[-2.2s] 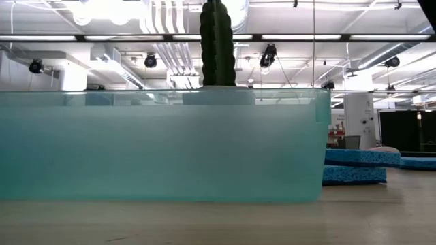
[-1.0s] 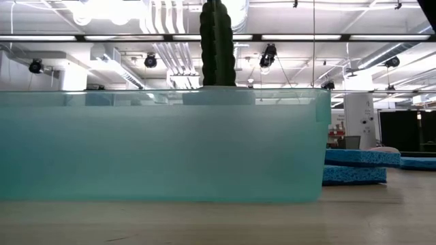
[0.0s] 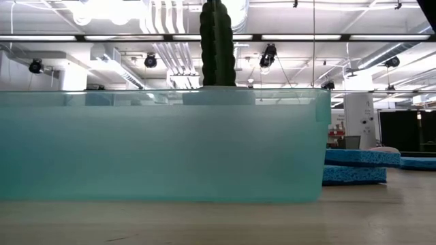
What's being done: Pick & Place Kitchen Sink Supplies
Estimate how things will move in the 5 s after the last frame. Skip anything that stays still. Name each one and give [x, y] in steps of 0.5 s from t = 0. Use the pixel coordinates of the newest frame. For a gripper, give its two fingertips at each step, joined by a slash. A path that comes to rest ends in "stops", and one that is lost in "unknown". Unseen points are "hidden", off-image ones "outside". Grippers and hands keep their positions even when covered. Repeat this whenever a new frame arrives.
robot's left gripper: outside outside outside outside [112, 43]/[121, 39] [118, 74]/[126, 72] [126, 89]/[136, 88] [128, 96]/[141, 94] [135, 73]/[148, 67] [118, 79]/[131, 63] [14, 75]/[36, 61]

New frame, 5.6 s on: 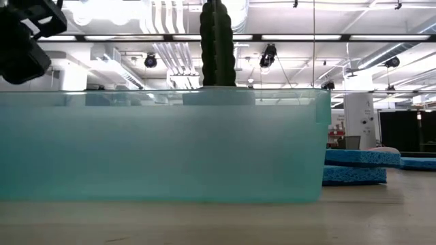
blue dish soap bottle: hidden hidden hidden hidden hidden hidden [32, 71] [70, 65] [81, 69] [92, 76] [98, 98]
robot's left gripper: outside outside/[9, 134] outside/[31, 129] outside/[5, 162] outside/[4, 144] outside/[20, 97] [40, 50]/[54, 44] [74, 38]/[85, 32] [93, 30]/[101, 26] [96, 45]/[105, 45] [101, 67]/[111, 68]

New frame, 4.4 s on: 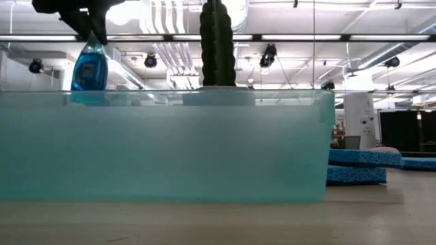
blue dish soap bottle: [90, 72] [98, 93] [99, 119] hidden hidden hidden hidden hidden hidden hidden hidden
robot's left gripper: [96, 41]/[105, 40] [101, 61]/[110, 62] [103, 85]/[112, 86] [102, 93]/[113, 93] [109, 83]/[120, 82] [122, 57]/[132, 53] [106, 46]/[116, 35] [29, 108]/[51, 102] [16, 152]/[51, 144] [29, 162]/[38, 160] [57, 139]/[57, 139]

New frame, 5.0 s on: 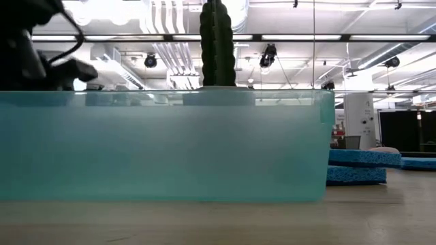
translucent teal plastic bin: [164, 145] [169, 145] stops
blue sponge: hidden hidden [136, 52] [144, 106] [154, 148] [159, 178] stops
blue sponge: [362, 159] [369, 159] [375, 159] [375, 159] [375, 159] [375, 159] [375, 159] [375, 159] [375, 159] [375, 159] [376, 143]
robot's left gripper: [57, 139]/[57, 139] [88, 60]/[88, 60] [126, 59]/[126, 59] [140, 104]/[140, 104] [142, 130]/[144, 128] [137, 100]/[158, 85] outside outside outside outside outside
robot's right gripper: outside outside outside outside outside outside outside outside/[328, 21] [333, 103]/[349, 120] [332, 139]/[347, 154] [330, 162]/[336, 167]

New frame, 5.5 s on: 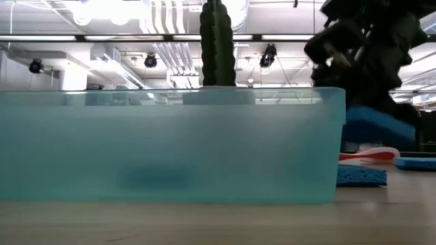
translucent teal plastic bin: [170, 145] [169, 145] [168, 145] [168, 145] [168, 144] [165, 142] [162, 144] stops
blue sponge: [376, 127] [305, 51] [232, 12] [176, 51] [155, 119] [155, 147] [152, 155] [149, 163] stops
robot's right gripper: [336, 137]/[336, 137] [310, 57]/[310, 57] [234, 19]/[234, 20] [185, 67]/[185, 67] [181, 120]/[181, 120] [182, 135]/[182, 135] [176, 131]/[177, 132] [165, 124]/[175, 131] [157, 71]/[168, 84] [297, 60]/[310, 71] [332, 134]/[360, 147]

